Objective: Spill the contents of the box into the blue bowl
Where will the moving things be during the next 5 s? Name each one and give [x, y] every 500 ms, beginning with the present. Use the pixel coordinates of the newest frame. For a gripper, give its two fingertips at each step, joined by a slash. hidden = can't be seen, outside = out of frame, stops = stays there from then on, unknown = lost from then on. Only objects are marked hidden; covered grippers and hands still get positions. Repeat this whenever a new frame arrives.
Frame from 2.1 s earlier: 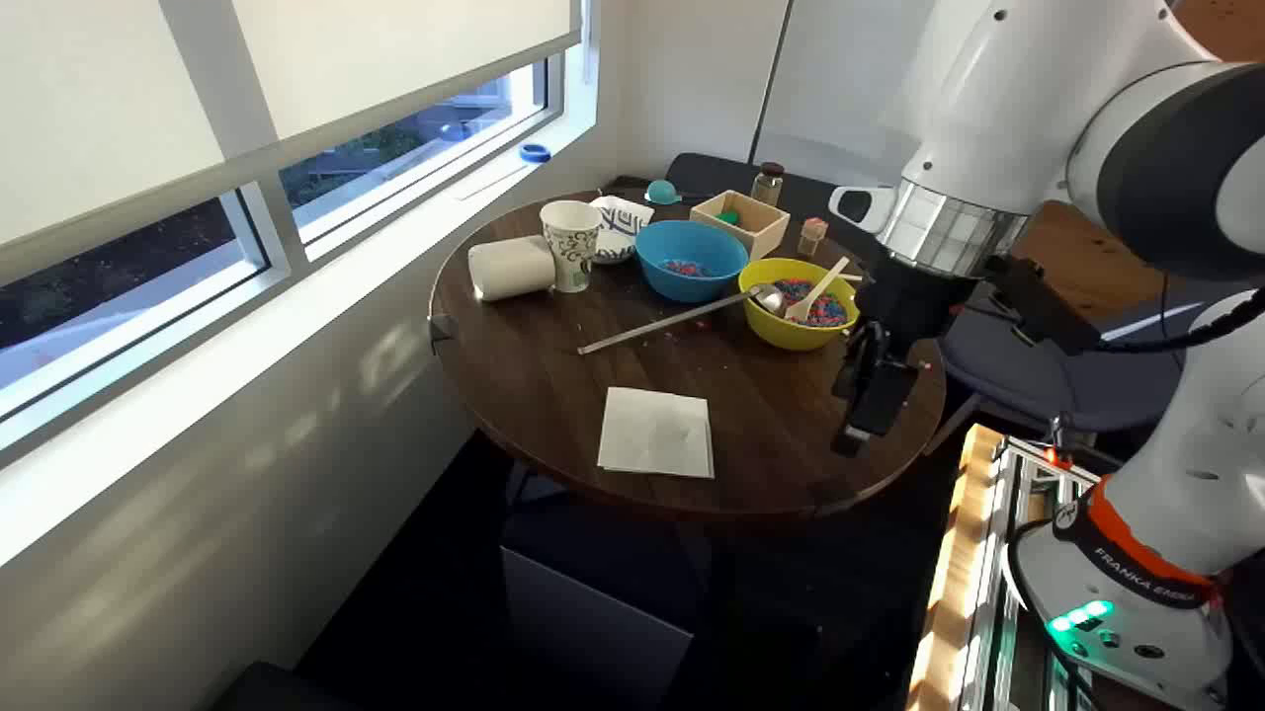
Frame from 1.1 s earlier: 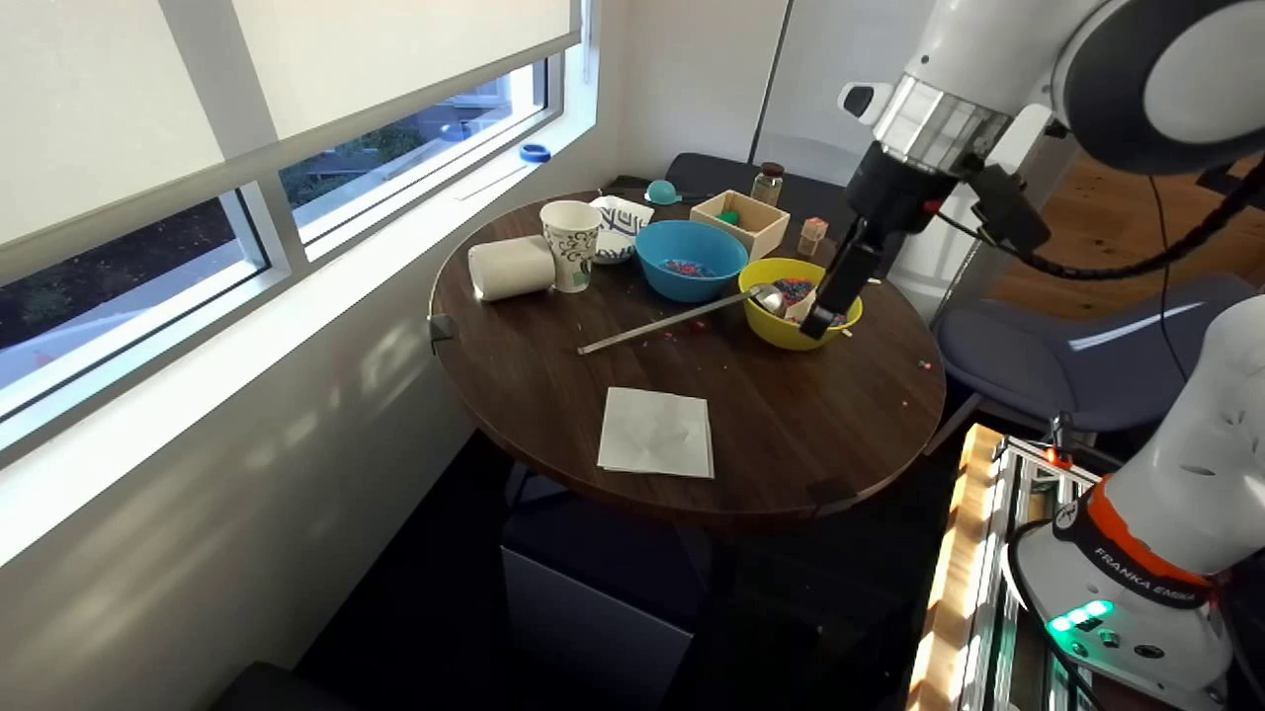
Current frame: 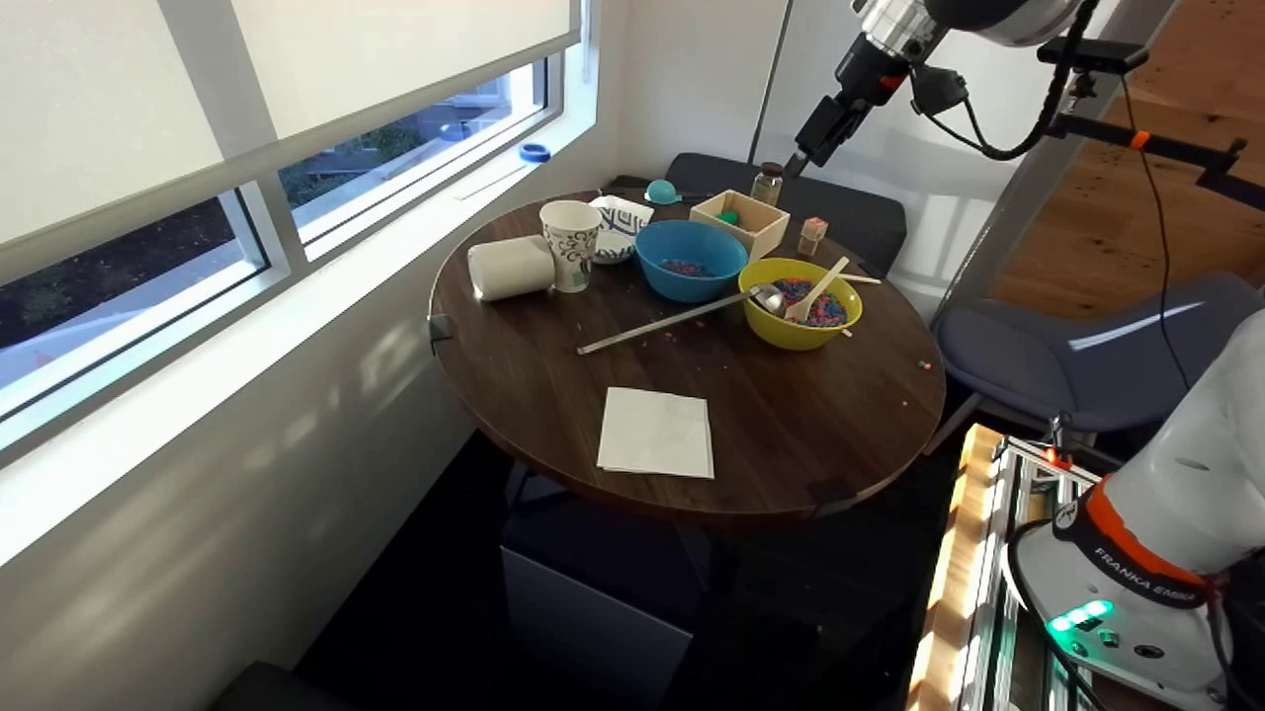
gripper: [813, 163]/[790, 173] [790, 191]/[762, 201] [790, 192]/[760, 201] [786, 193]/[755, 202] [757, 191]/[727, 204] [739, 208]/[717, 217] [730, 213]/[709, 222] [718, 223]/[711, 226] [718, 222]/[715, 223] [711, 202]/[709, 203] [711, 198]/[708, 199]

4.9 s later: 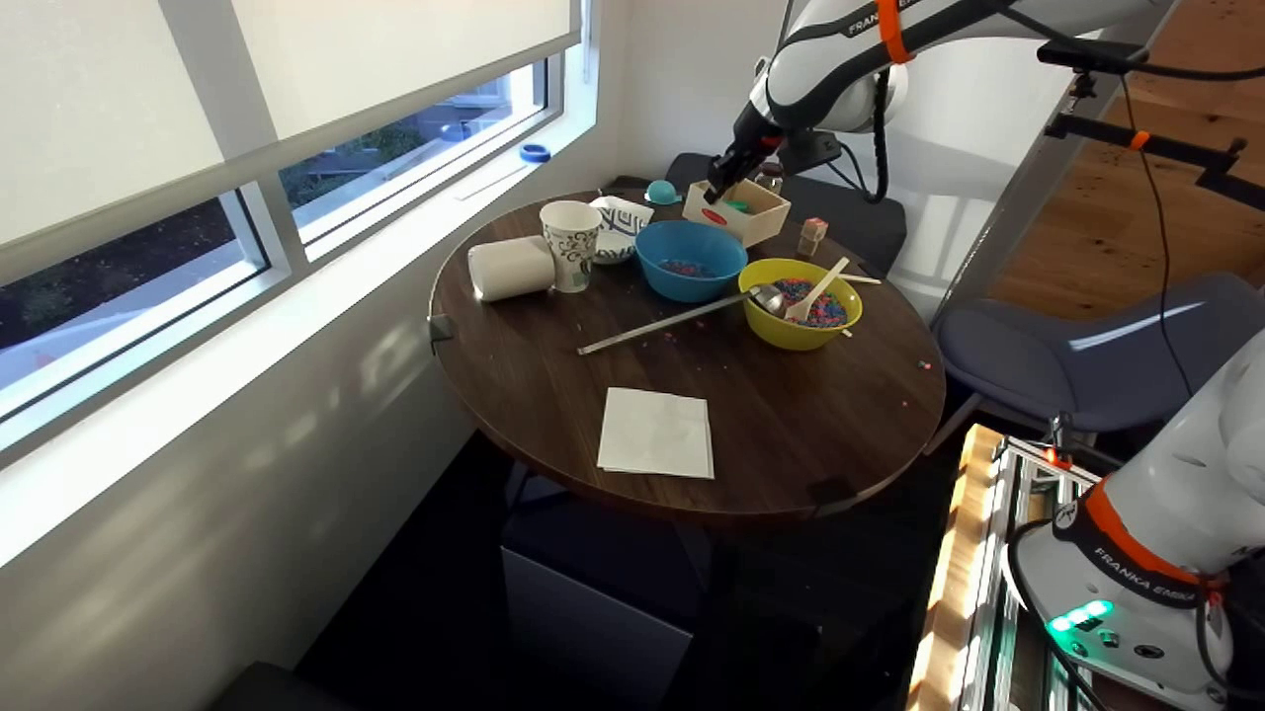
light wooden box: [735, 211] [724, 192] [707, 183] [689, 193] [690, 197] [699, 194] [706, 190] [700, 187] [689, 185] [694, 184] [702, 173]
green cylinder block: [735, 205] [727, 187] [718, 176] hidden hidden hidden hidden hidden hidden hidden hidden
gripper: [711, 198]/[708, 199] [706, 171]/[704, 172] [682, 164]/[680, 164] [667, 166]/[665, 166] [674, 170]/[672, 169] [686, 165]/[685, 163] [697, 146]/[696, 143] [694, 139]/[693, 135] [680, 139]/[679, 135] [688, 144]/[689, 141] [709, 118]/[710, 116]

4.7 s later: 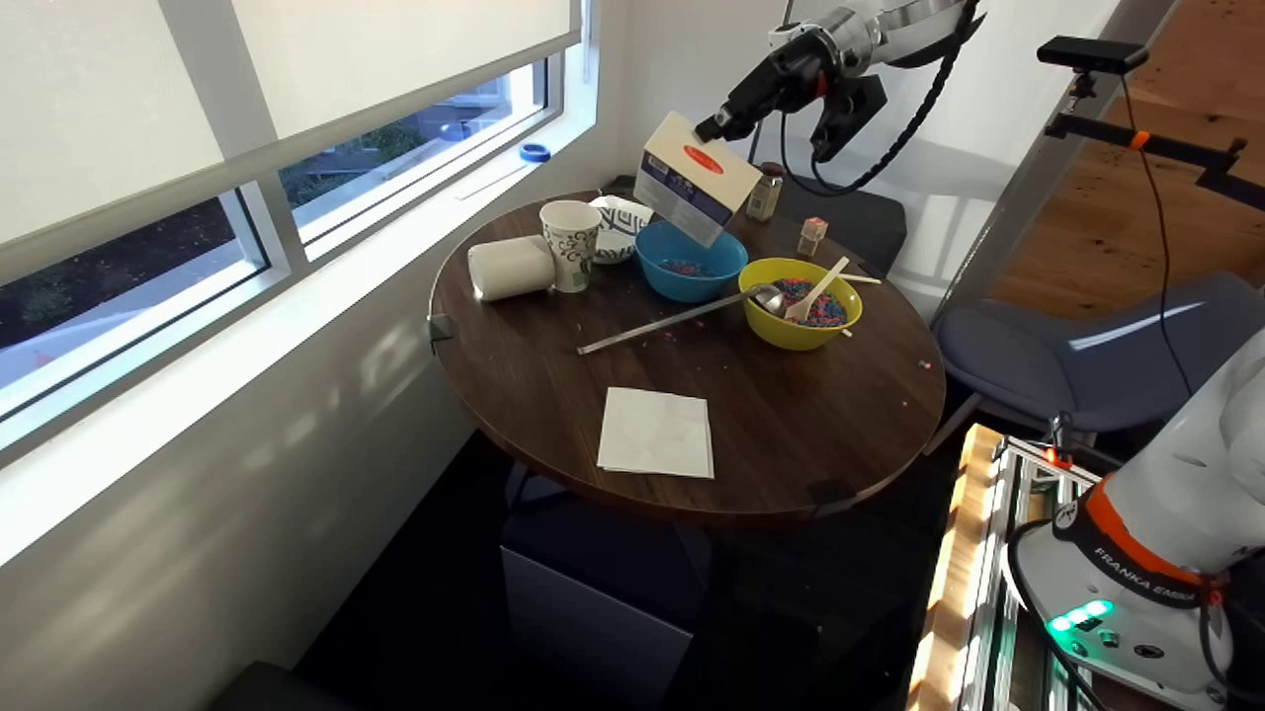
light wooden box: [698, 182] [706, 166] [712, 157] [710, 160] [706, 159] [701, 161] [700, 160] [695, 168] [693, 164] stops
gripper: [698, 139]/[699, 136] [717, 110]/[719, 108] [720, 114]/[722, 111] [722, 121]/[724, 118] [724, 117]/[727, 114] [722, 123]/[725, 120] [727, 117]/[731, 114] [718, 135]/[721, 132] [725, 123]/[728, 119] [727, 121]/[730, 118] [731, 113]/[734, 110]

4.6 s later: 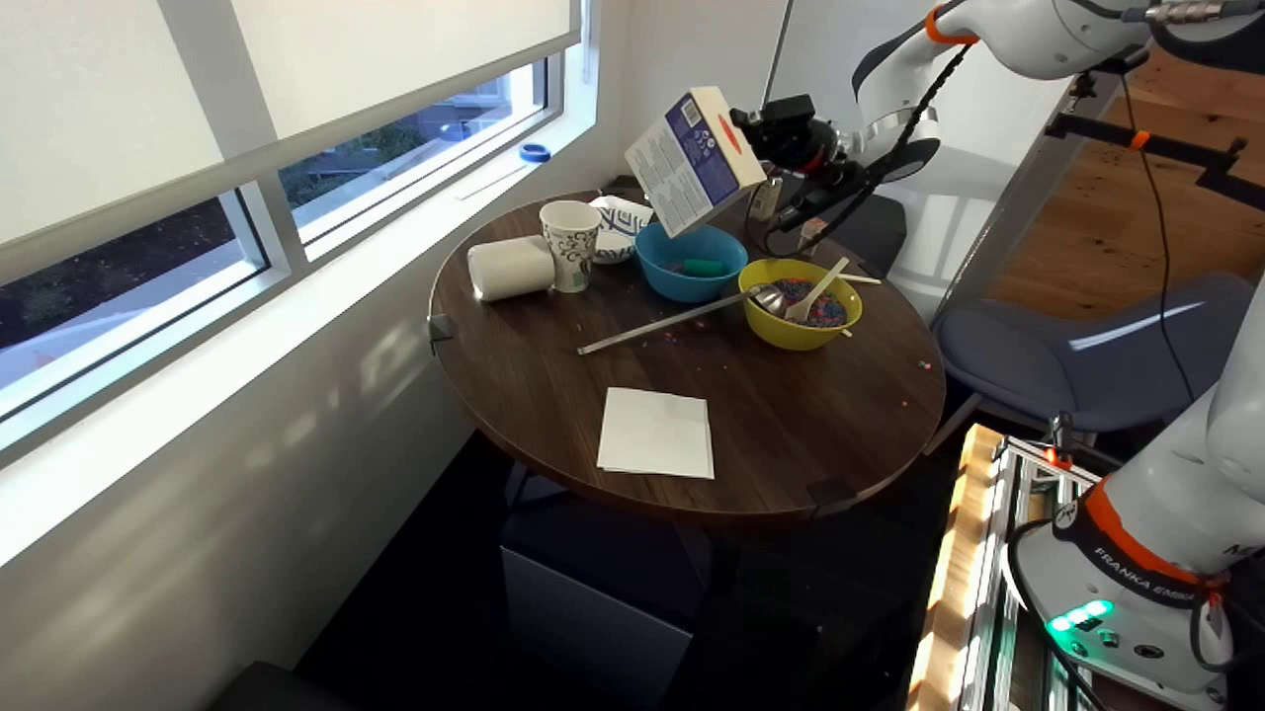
light wooden box: [694, 162] [696, 154] [698, 146] [700, 140] [701, 140] [702, 140] [701, 141] [701, 139] [706, 127] [710, 118] [712, 111]
gripper: [726, 121]/[730, 118] [732, 110]/[736, 107] [732, 109]/[736, 106] [738, 102]/[742, 99] [736, 105]/[739, 102] [738, 101]/[743, 98] [737, 105]/[740, 102] [737, 103]/[741, 100] [750, 88]/[754, 84] stops

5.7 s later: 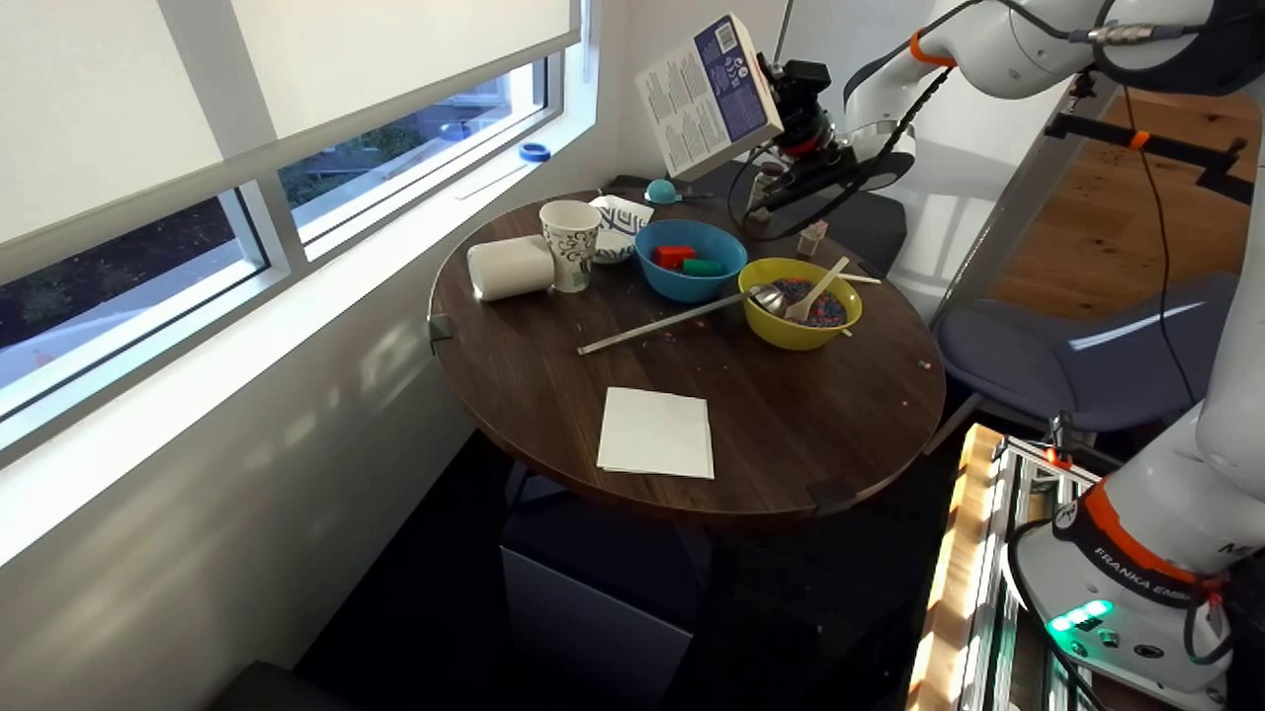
light wooden box: [708, 99] [710, 72] [718, 63] [711, 81] [705, 98] [680, 112] [682, 150] [689, 154] [716, 163] [732, 188] [733, 212]
gripper: [752, 64]/[756, 61] [758, 40]/[763, 37] [765, 34]/[770, 31] [763, 43]/[768, 41] [750, 64]/[754, 61] [713, 67]/[717, 64] [705, 117]/[708, 115] [700, 131]/[702, 130] [717, 144]/[718, 145] [733, 190]/[734, 191] [733, 213]/[734, 215]

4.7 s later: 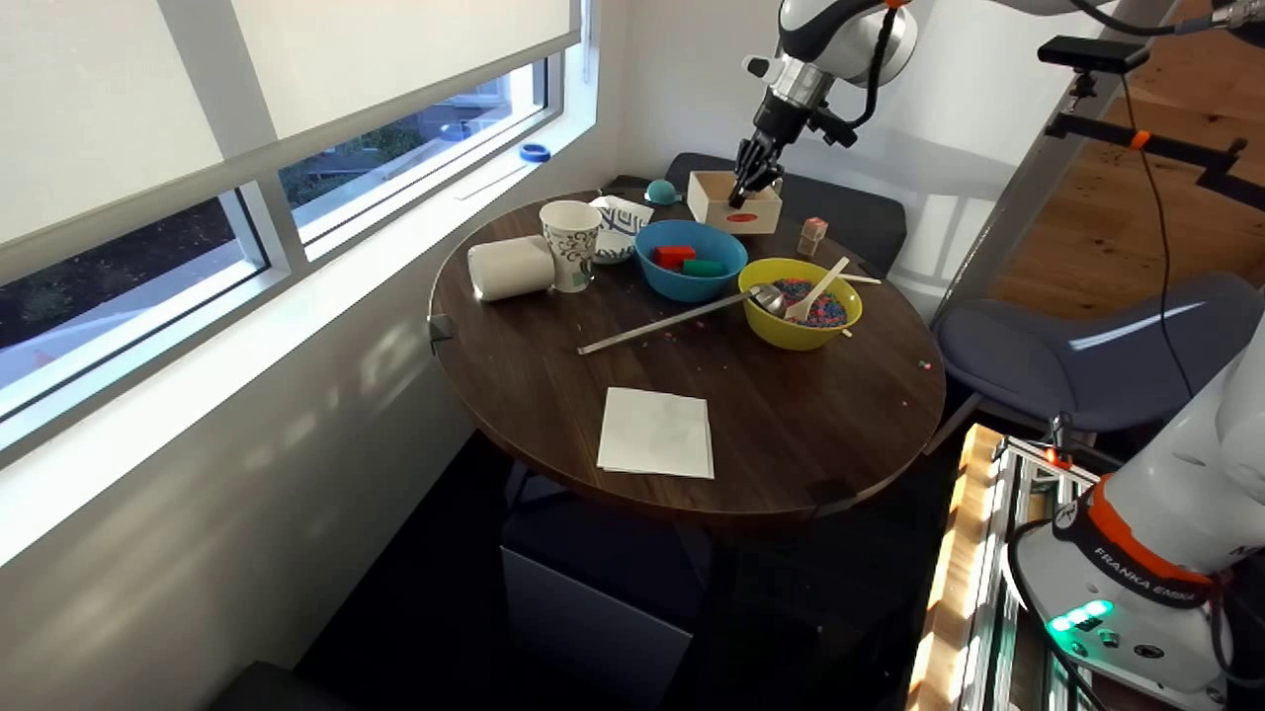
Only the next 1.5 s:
gripper: [732, 204]/[733, 206] [733, 216]/[735, 219] [724, 179]/[734, 195] [702, 141]/[701, 159]

